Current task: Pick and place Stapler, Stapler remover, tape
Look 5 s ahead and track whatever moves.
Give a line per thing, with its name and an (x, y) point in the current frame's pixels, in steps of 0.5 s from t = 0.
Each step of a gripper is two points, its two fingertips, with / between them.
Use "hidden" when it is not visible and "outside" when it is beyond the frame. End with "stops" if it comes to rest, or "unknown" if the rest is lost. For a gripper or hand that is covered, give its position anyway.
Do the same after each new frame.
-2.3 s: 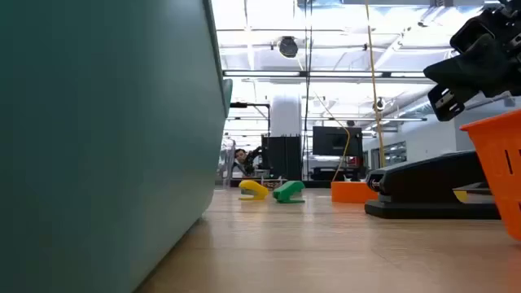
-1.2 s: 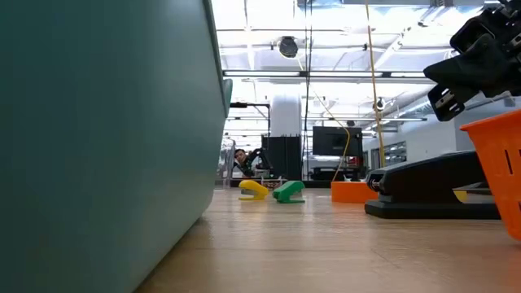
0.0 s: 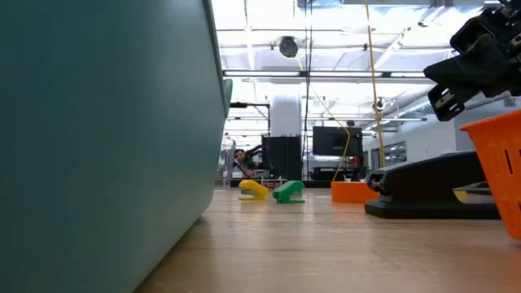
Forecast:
black robot gripper: (423, 72)/(427, 69) (423, 72)/(427, 69) (423, 72)/(427, 69) (416, 74)/(420, 71) (410, 57)/(413, 53) (409, 25)/(410, 21) outside outside outside outside outside

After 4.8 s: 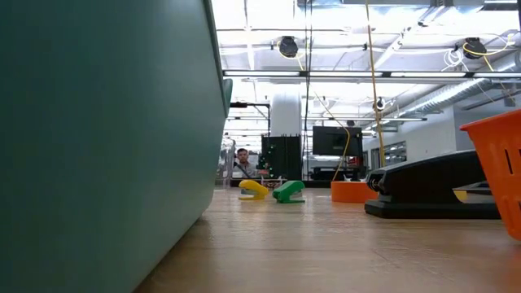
large black stapler: (443, 186) (443, 186) (443, 186) (406, 135) (343, 52) (306, 2) hidden hidden (177, 24) (189, 42) (204, 64)
teal plastic bin: (98, 134) (98, 134) (98, 134) (98, 134) (98, 134) (98, 134) (98, 134) (98, 134) (98, 134) (106, 135) (117, 136)
black robot gripper: outside (442, 113)/(488, 105) (459, 159)/(499, 154) outside outside outside outside outside (142, 28)/(163, 24) (156, 47)/(176, 43) (174, 70)/(192, 66)

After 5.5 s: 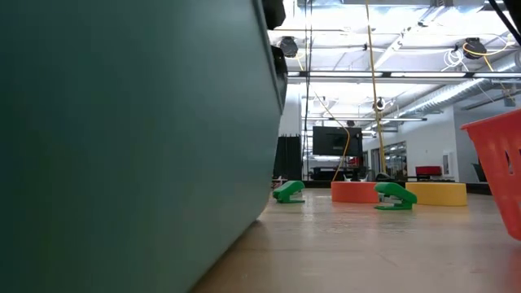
large black stapler: (218, 85) (221, 102) (221, 103) (221, 107) (188, 93) (184, 99) (192, 86) (213, 77) (212, 81) (181, 94) (181, 94)
teal plastic bin: (128, 137) (129, 137) (125, 137) (116, 137) (105, 135) (103, 134) (103, 134) (103, 134) (100, 134) (90, 134) (90, 134)
black robot gripper: (191, 94)/(208, 90) (191, 102)/(208, 98) (192, 104)/(209, 100) (195, 110)/(212, 106) (161, 94)/(177, 90) (156, 97)/(173, 93) (163, 92)/(180, 88) (167, 81)/(187, 77) (159, 81)/(187, 73) (125, 72)/(169, 64) (134, 53)/(179, 45)

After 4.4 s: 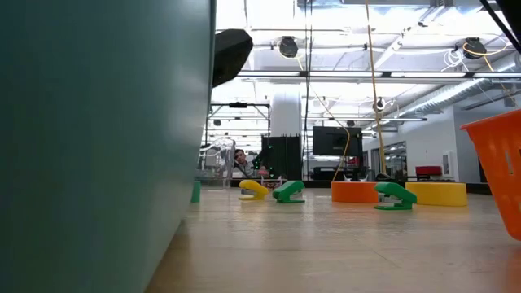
black robot gripper: (122, 77)/(167, 69) (134, 53)/(179, 45) outside outside outside outside outside outside outside outside outside

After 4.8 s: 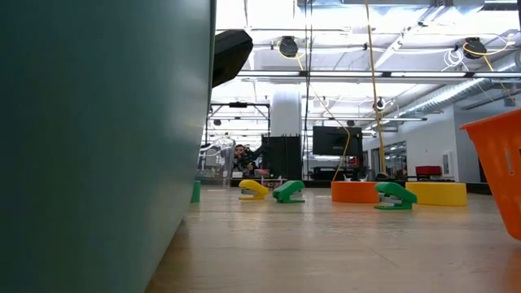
large black stapler: (181, 94) (173, 103) (174, 103) (176, 103) (177, 103) hidden hidden hidden hidden hidden hidden
teal plastic bin: (90, 134) (86, 134) (88, 134) (90, 134) (91, 134) (133, 137) (175, 139) (201, 141) (222, 142) (244, 142) (260, 146)

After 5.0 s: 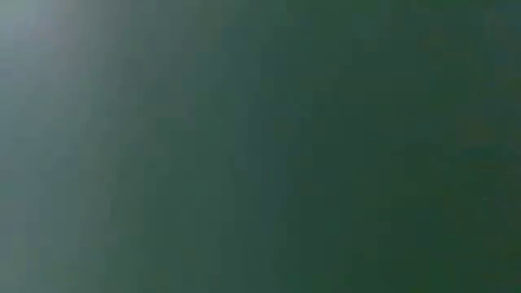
teal plastic bin: (260, 146) (260, 146) (260, 146) (260, 146) (260, 146) (257, 146) (254, 146) (252, 146) (247, 145) (241, 143) (208, 133)

